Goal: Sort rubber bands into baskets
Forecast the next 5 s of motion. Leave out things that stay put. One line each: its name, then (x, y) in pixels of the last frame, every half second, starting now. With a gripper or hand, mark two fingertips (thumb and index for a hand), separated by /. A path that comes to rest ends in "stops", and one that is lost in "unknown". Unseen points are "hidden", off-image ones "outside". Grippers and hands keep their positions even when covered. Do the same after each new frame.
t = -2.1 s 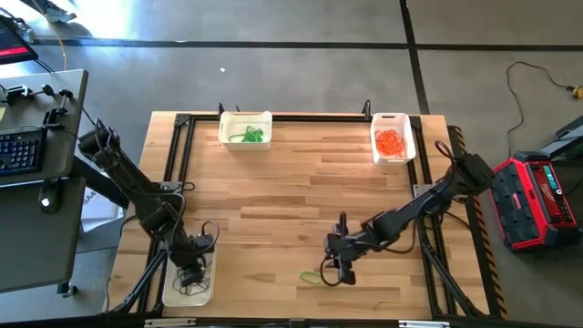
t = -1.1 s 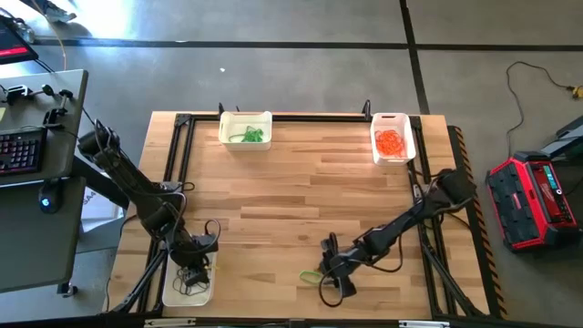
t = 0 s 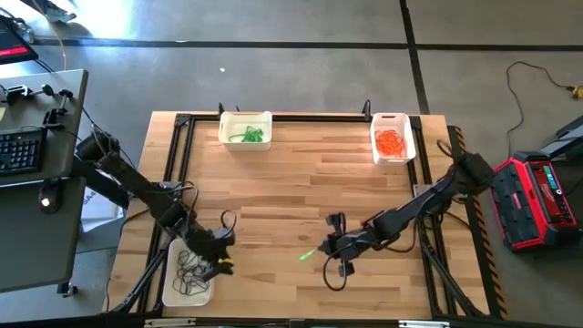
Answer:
light green rubber band: (308, 254) (301, 227) (294, 203) (289, 202) (288, 202) (287, 202) (286, 200) (283, 196) (279, 190) (264, 159) (249, 123)
robot's left gripper: (232, 268)/(231, 275) (257, 233)/(257, 243) (264, 198)/(267, 212) (268, 190)/(271, 204) (279, 198)/(282, 212) (281, 199)/(284, 213) (282, 200)/(283, 204) (282, 201)/(282, 201) (280, 191)/(280, 191) (265, 161)/(265, 161) (248, 131)/(248, 131)
robot's right gripper: (320, 251)/(320, 251) (311, 223)/(311, 223) (304, 201)/(304, 201) (298, 198)/(298, 198) (298, 198)/(298, 198) (297, 199)/(297, 199) (297, 200)/(297, 200) (296, 205)/(297, 199) (295, 208)/(298, 196) (296, 207)/(299, 194) (296, 203)/(299, 190)

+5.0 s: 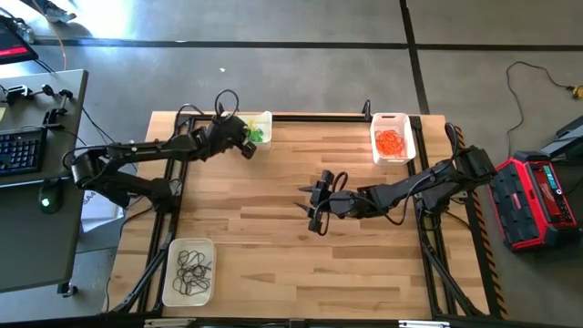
robot's left gripper: (248, 131)/(248, 131) (247, 130)/(247, 130) (247, 129)/(250, 131) (259, 134)/(261, 137) (269, 147)/(269, 147) (273, 150)/(273, 150) (275, 154)/(275, 154) (272, 154)/(273, 156) (276, 164)/(276, 165) (272, 170)/(273, 171) (264, 170)/(264, 170)
robot's right gripper: (296, 203)/(299, 190) (296, 203)/(299, 191) (296, 202)/(300, 190) (300, 194)/(302, 187) (304, 186)/(304, 186) (326, 183)/(326, 183) (327, 183)/(327, 182) (329, 176)/(329, 176) (338, 178)/(338, 178) (342, 180)/(342, 180) (349, 178)/(349, 178)

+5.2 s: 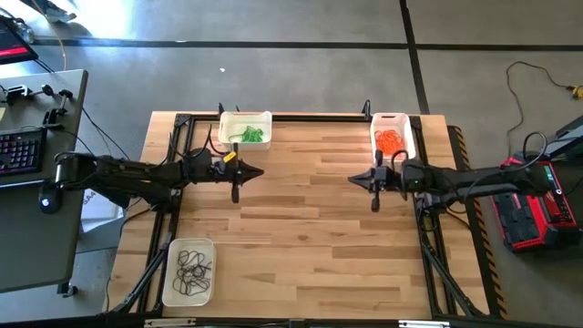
robot's left gripper: (264, 172)/(264, 172) (263, 171)/(263, 171) (259, 171)/(259, 171) (253, 172)/(253, 172) (240, 172)/(240, 173) (228, 171)/(228, 172) (225, 170)/(225, 170) (225, 170)/(225, 170) (225, 168)/(225, 168) (224, 167)/(225, 168) (228, 173)/(228, 174)
robot's right gripper: (348, 179)/(348, 179) (361, 179)/(361, 179) (367, 180)/(367, 180) (369, 178)/(369, 178) (369, 179)/(369, 179) (369, 174)/(369, 174) (370, 170)/(370, 170) (371, 167)/(371, 167) (372, 165)/(372, 165) (374, 161)/(374, 161) (375, 159)/(375, 159)

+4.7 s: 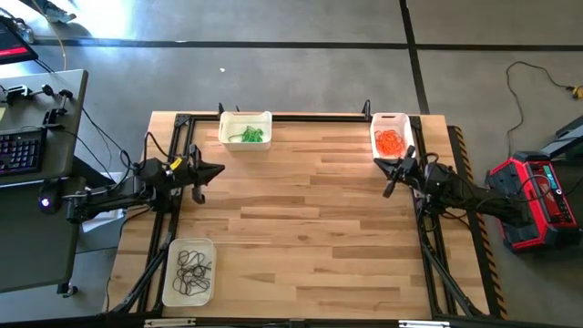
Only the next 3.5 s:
gloved human hand: outside outside outside outside (58, 223)/(38, 197) (62, 204)/(48, 183) stops

